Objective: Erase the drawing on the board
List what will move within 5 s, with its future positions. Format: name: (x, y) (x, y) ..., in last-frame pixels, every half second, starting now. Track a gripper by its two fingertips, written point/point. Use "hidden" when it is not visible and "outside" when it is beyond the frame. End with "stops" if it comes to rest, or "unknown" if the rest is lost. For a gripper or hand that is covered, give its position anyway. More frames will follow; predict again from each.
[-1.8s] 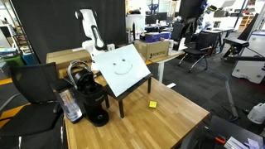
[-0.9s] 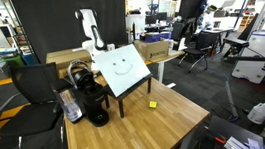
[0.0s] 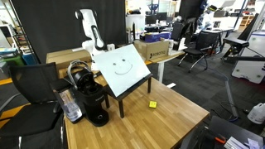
gripper: (185, 44)/(176, 49) (185, 44)/(176, 49) (185, 44)/(176, 49) (185, 44)/(176, 49) (185, 44)/(176, 49) (184, 53)/(175, 59) (181, 60)/(174, 66) (177, 66)/(174, 73) (175, 69)/(172, 76) stops

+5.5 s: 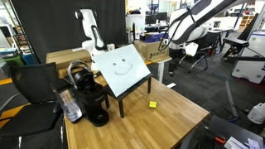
gripper: (175, 69)/(172, 76) (175, 69)/(172, 76) (175, 72)/(172, 78) (170, 78)/(169, 85) (165, 82)/(165, 89) (160, 90)/(160, 96) (159, 95)/(160, 102) (158, 97)/(158, 105) (156, 97)/(157, 105) stops

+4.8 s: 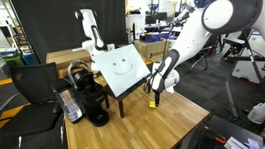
yellow eraser: (153, 105) (153, 105) (153, 105) (153, 105) (153, 104) (153, 103) (153, 101) (158, 100) (160, 96) (158, 93) (155, 92)
gripper: (156, 98)/(157, 106) (155, 100)/(156, 108) (153, 99)/(153, 107) (153, 100)/(152, 108) (152, 102)/(151, 106) (151, 101)/(151, 105) (152, 98)/(151, 103) (157, 97)/(155, 101) (160, 92)/(157, 96) (159, 90)/(155, 93) (156, 90)/(152, 92)

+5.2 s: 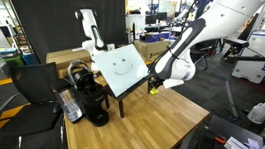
yellow eraser: (154, 91) (152, 84) (152, 77) (151, 70) (149, 67) (146, 66) (142, 66) (138, 68) (136, 69) stops
gripper: (155, 88)/(150, 90) (154, 81)/(149, 82) (154, 75)/(149, 74) (154, 68)/(148, 66) (152, 66)/(147, 64) (149, 65)/(143, 62) (145, 64)/(140, 61) (141, 66)/(136, 63) (139, 68)/(134, 65) stops

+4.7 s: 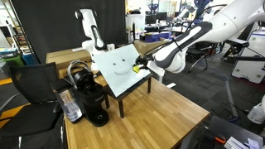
yellow eraser: (136, 69) (136, 69) (136, 69) (136, 69) (136, 69) (136, 67) (136, 66) (136, 64) (134, 61) (131, 63) (131, 64)
gripper: (139, 68)/(134, 65) (139, 68)/(134, 65) (139, 68)/(134, 65) (139, 68)/(134, 65) (139, 68)/(134, 65) (139, 68)/(134, 65) (139, 68)/(134, 65) (139, 63)/(135, 60) (137, 61)/(133, 58) (134, 62)/(130, 60) (134, 63)/(129, 61)

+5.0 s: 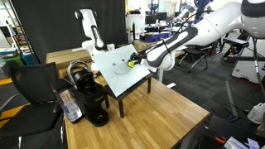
yellow eraser: (131, 64) (131, 67) (131, 70) (129, 72) (128, 74) (126, 76) (123, 77) (121, 77) (123, 75) (125, 72) (127, 70)
gripper: (134, 63)/(129, 61) (134, 66)/(129, 65) (133, 68)/(129, 67) (133, 69)/(128, 68) (130, 72)/(126, 71) (128, 74)/(123, 74) (125, 74)/(120, 74) (123, 75)/(118, 74) (124, 71)/(119, 70) (127, 68)/(123, 68) (130, 68)/(126, 67)

